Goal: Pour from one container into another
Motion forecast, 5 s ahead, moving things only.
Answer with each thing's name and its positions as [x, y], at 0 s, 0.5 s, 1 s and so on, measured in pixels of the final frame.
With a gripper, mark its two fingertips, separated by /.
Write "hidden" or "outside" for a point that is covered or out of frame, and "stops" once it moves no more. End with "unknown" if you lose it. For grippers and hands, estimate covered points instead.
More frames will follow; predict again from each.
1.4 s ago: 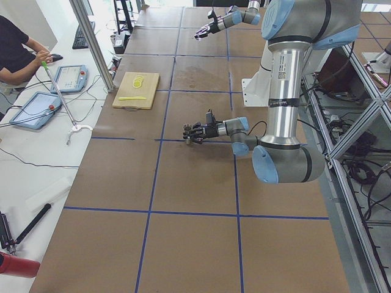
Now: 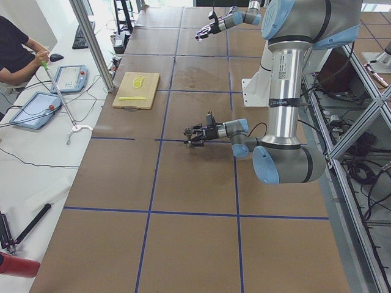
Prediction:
small clear glass: [198, 38] [199, 39] [200, 40] [200, 41] [201, 42] [202, 44] [204, 49] stops
robot's left gripper: [184, 142]/[184, 134] [187, 142]/[187, 130] [191, 140]/[192, 127] [198, 143]/[200, 130] [206, 137]/[209, 124] [208, 130]/[212, 117] [207, 127]/[212, 114] stops
robot's right gripper: [196, 40]/[197, 37] [196, 40]/[197, 37] [197, 41]/[198, 38] [199, 43]/[199, 40] [199, 44]/[200, 41] [200, 47]/[201, 44] [202, 52]/[202, 49] [202, 53]/[203, 49] stops

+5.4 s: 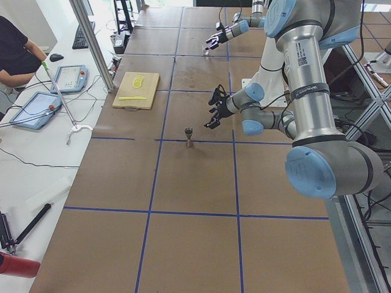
robot's left gripper: [205, 126]/[210, 113] [205, 124]/[210, 111] [206, 123]/[210, 110] [204, 126]/[209, 113] [200, 130]/[207, 118] [199, 127]/[207, 115] [185, 116]/[195, 105] [161, 130]/[175, 119] [144, 160]/[159, 146] [142, 184]/[155, 166] [145, 199]/[156, 180]
robot's right gripper: [206, 51]/[207, 44] [213, 50]/[213, 44] [220, 48]/[220, 41] [221, 38]/[221, 31] [219, 28]/[219, 22] [216, 18]/[215, 12] [214, 13]/[212, 7] [207, 7]/[204, 3] [204, 1]/outside outside outside

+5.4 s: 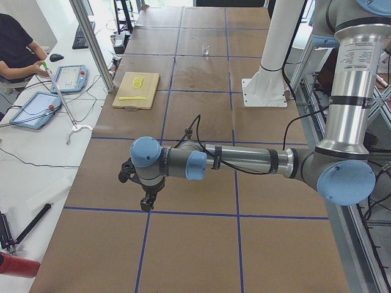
robot's left gripper: [151, 206]/[162, 186] [152, 215]/[163, 195] [152, 215]/[162, 195] [151, 213]/[162, 193] [152, 212]/[161, 191] stops
robot's right gripper: outside outside [192, 2]/outside [191, 7]/[192, 3] stops

